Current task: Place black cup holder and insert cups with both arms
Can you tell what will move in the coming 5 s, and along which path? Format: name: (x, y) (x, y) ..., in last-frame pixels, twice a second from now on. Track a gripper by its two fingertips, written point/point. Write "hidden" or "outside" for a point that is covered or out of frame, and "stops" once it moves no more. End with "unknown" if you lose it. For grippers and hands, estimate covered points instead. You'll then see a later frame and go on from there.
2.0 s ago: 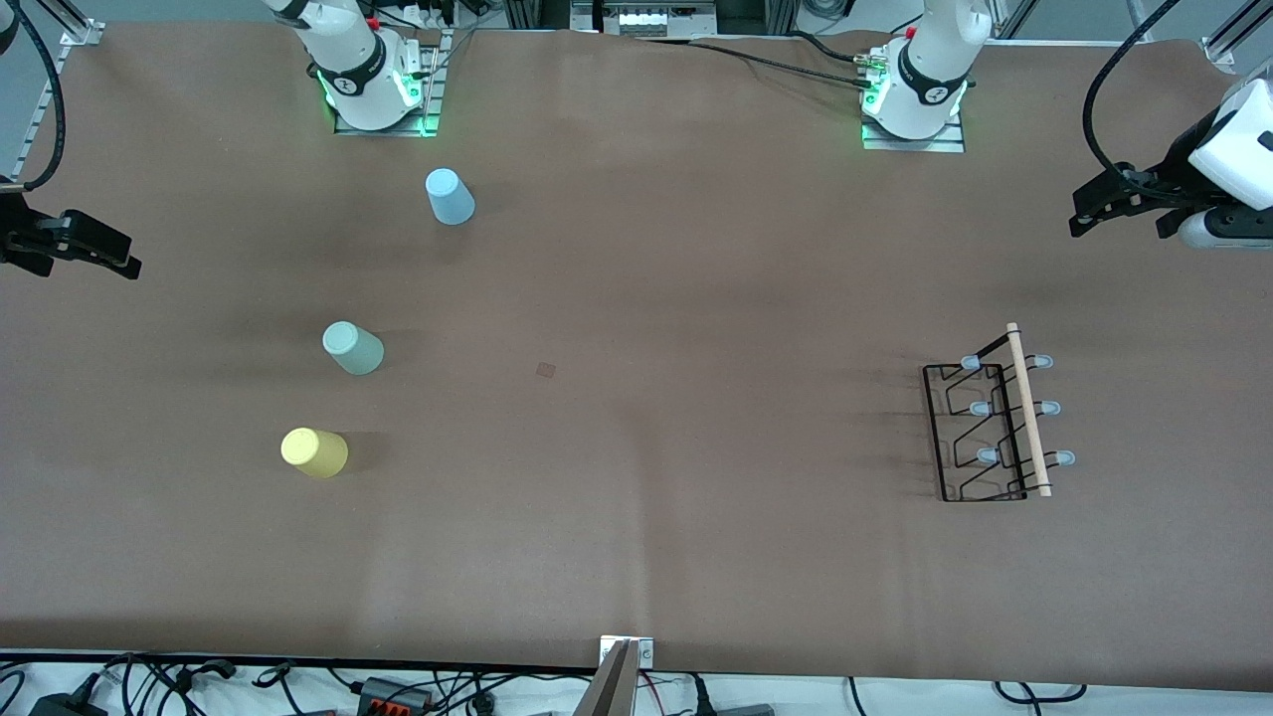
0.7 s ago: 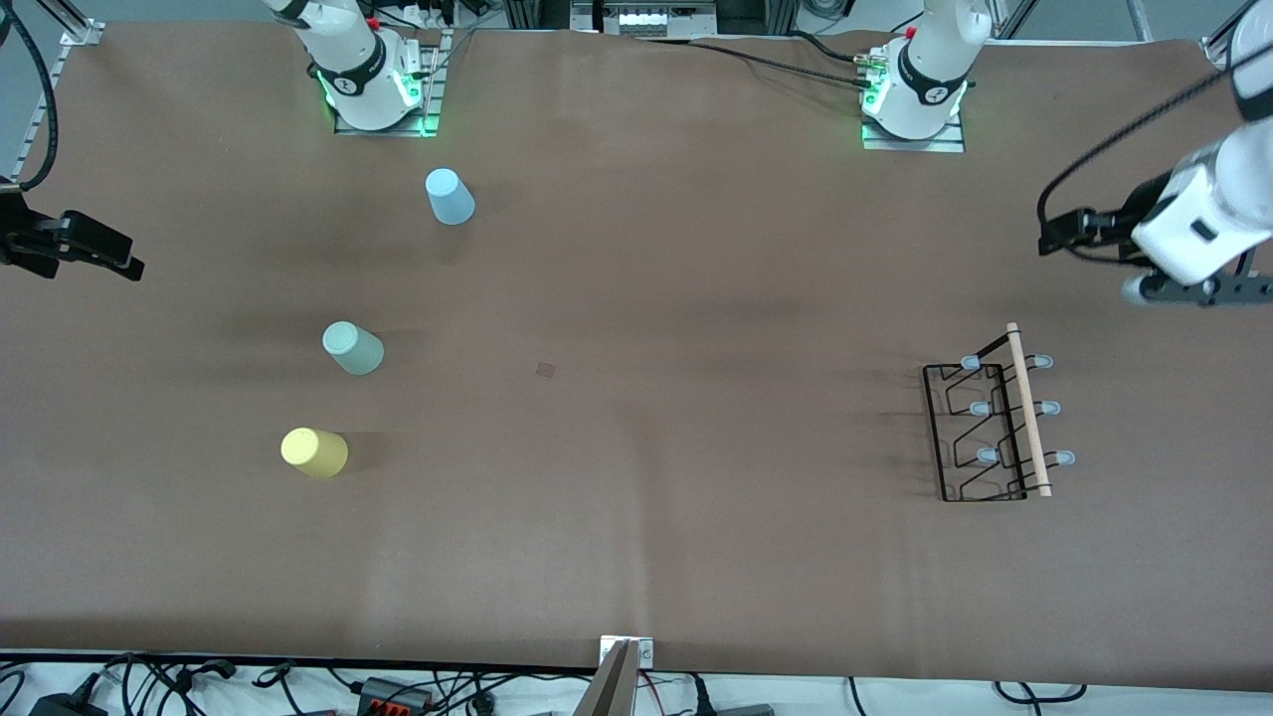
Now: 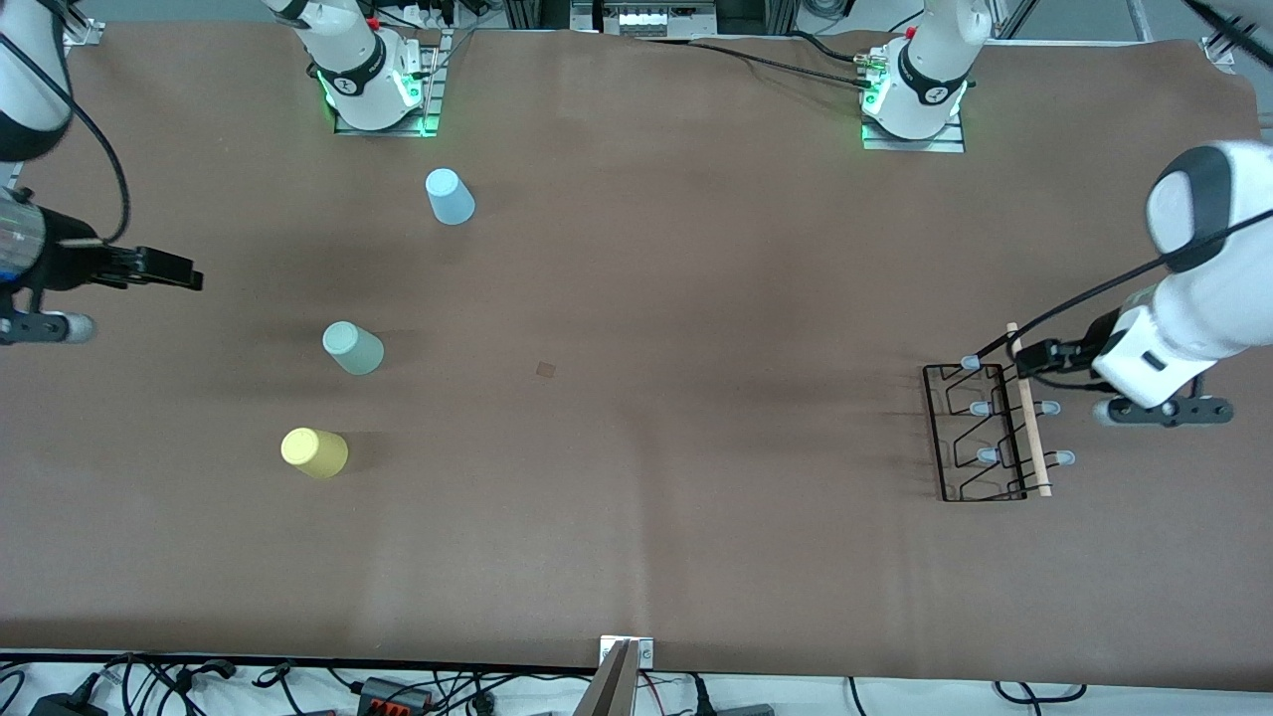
black wire cup holder with wooden handle: (993, 420) (993, 420) (993, 420) (984, 417) (975, 414) (849, 377) (727, 335) (672, 326) (645, 322) stops
robot's left gripper: (1021, 373)/(1088, 372) (1003, 388)/(1063, 388) (999, 393)/(1035, 393) (1009, 396)/(1019, 396) (1010, 395)/(1021, 396) (865, 335)/(876, 339) (727, 280)/(737, 284) (642, 275)/(652, 277) (643, 281)/(652, 283) (640, 283)/(655, 285) (632, 286)/(687, 295)
robot's right gripper: (130, 282)/(198, 283) (213, 326)/(273, 326) (267, 343)/(325, 339) (288, 357)/(343, 352) (301, 356)/(354, 352) (311, 347)/(364, 342) stops

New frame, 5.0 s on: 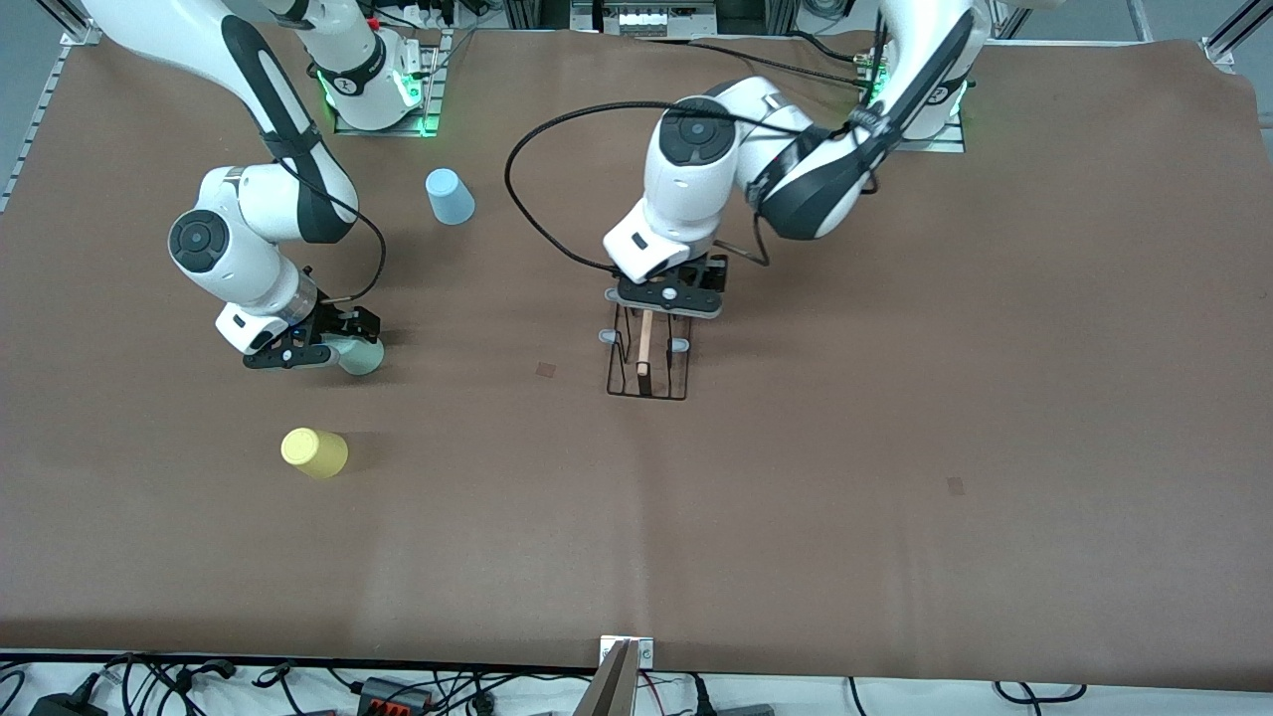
pale green cup: (352, 348) (352, 350) (352, 348) (351, 346) (361, 340) (436, 309) (513, 283) (568, 266) (606, 255) (623, 247) (625, 245)
robot's left gripper: (634, 286)/(691, 294) (737, 294)/(806, 306) (926, 351)/(995, 371) (1046, 365)/(1116, 376) (1121, 365)/(1194, 369) (1156, 345)/(1235, 349) (1135, 335)/(1218, 344) (1119, 325)/(1204, 337) (1105, 288)/(1190, 294) (1093, 253)/(1176, 259) (1095, 246)/(1178, 251)
robot's right gripper: (320, 344)/(370, 340) (329, 345)/(364, 342) (323, 352)/(359, 348) (318, 343)/(356, 339) (334, 327)/(374, 329) (415, 291)/(454, 304) (493, 262)/(528, 282) (552, 243)/(583, 267) (600, 230)/(629, 254) (609, 225)/(638, 249) (611, 223)/(640, 247)

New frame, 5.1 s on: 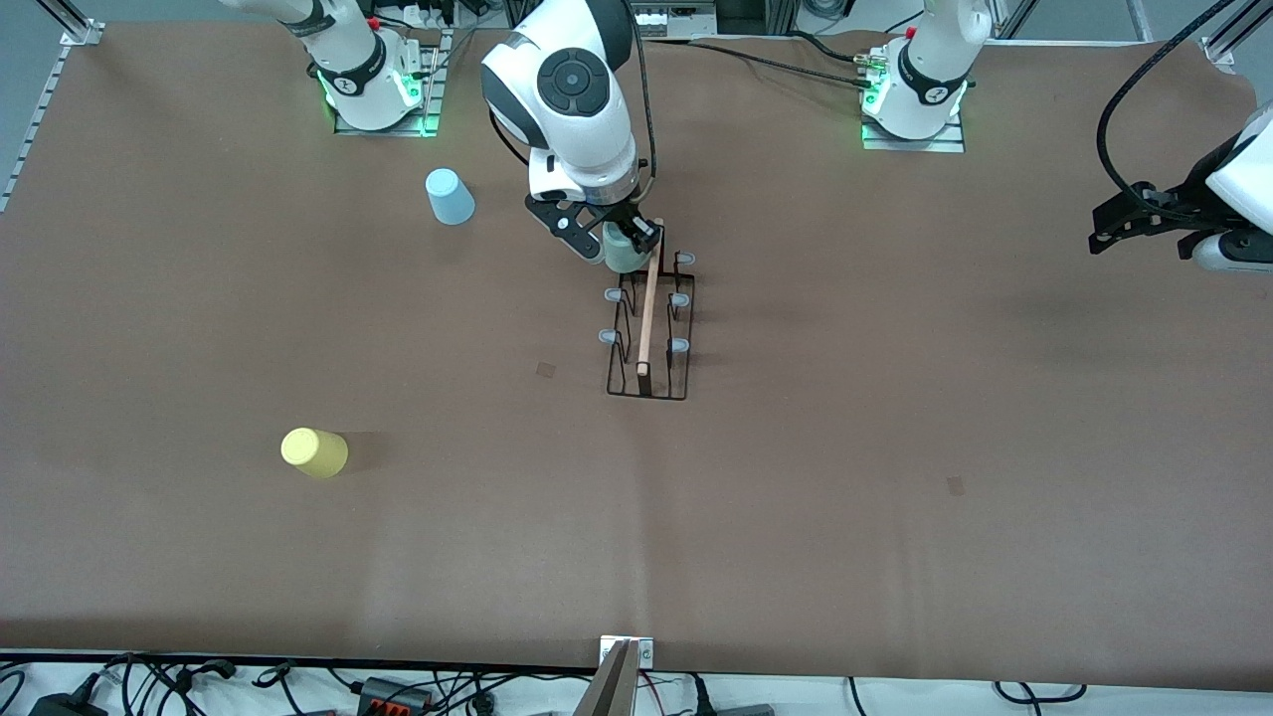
pale green cup: (625, 245) (621, 246) (623, 270) stops
robot's right gripper: (611, 224)/(640, 248) (606, 224)/(635, 248) (597, 219)/(639, 253) (546, 256)/(594, 288) (392, 307)/(451, 323) (255, 360)/(314, 361) (243, 410)/(302, 401) (250, 439)/(307, 424) (259, 454)/(315, 439) (265, 456)/(321, 440) (269, 459)/(324, 444)

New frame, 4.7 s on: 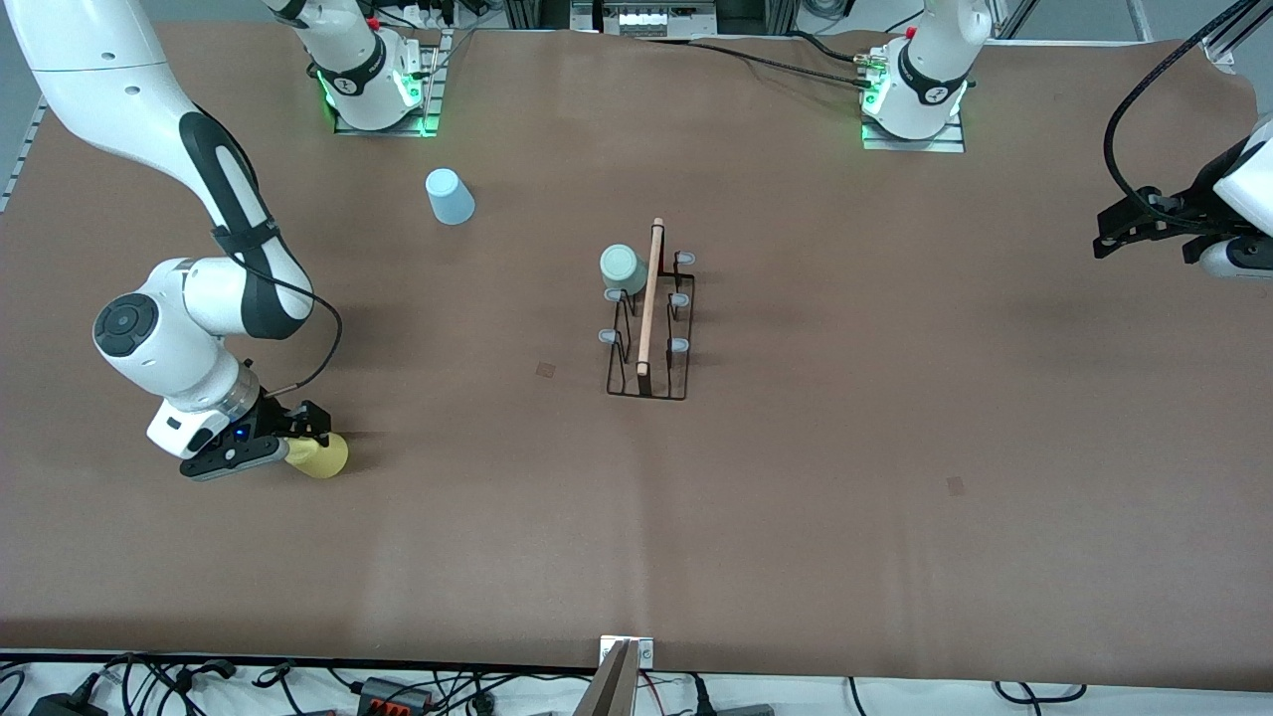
yellow cup: (314, 452) (314, 452) (314, 455) (366, 423) (419, 391) (490, 366) (562, 342) (606, 329) (612, 335) (614, 345) (615, 346)
robot's right gripper: (266, 459)/(322, 443) (273, 458)/(328, 443) (287, 460)/(326, 449) (297, 454)/(337, 442) (386, 388)/(428, 388) (522, 324)/(562, 334) (573, 311)/(612, 324) (581, 316)/(619, 329) (585, 320)/(628, 335) (559, 332)/(615, 351) (408, 331)/(469, 355)

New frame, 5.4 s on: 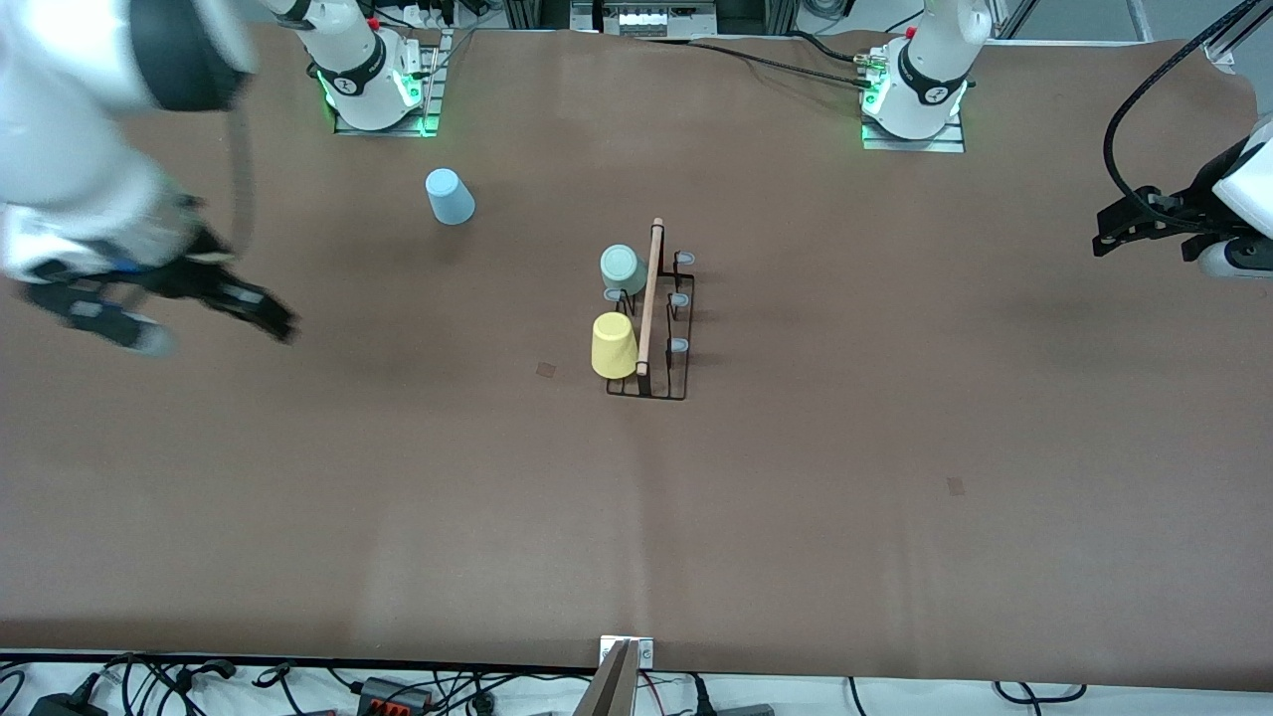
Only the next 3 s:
robot's right gripper: (225, 308)/(288, 337) (59, 229)/(127, 263) (55, 233)/(129, 255) (40, 242)/(118, 255) (60, 247)/(141, 254) stops

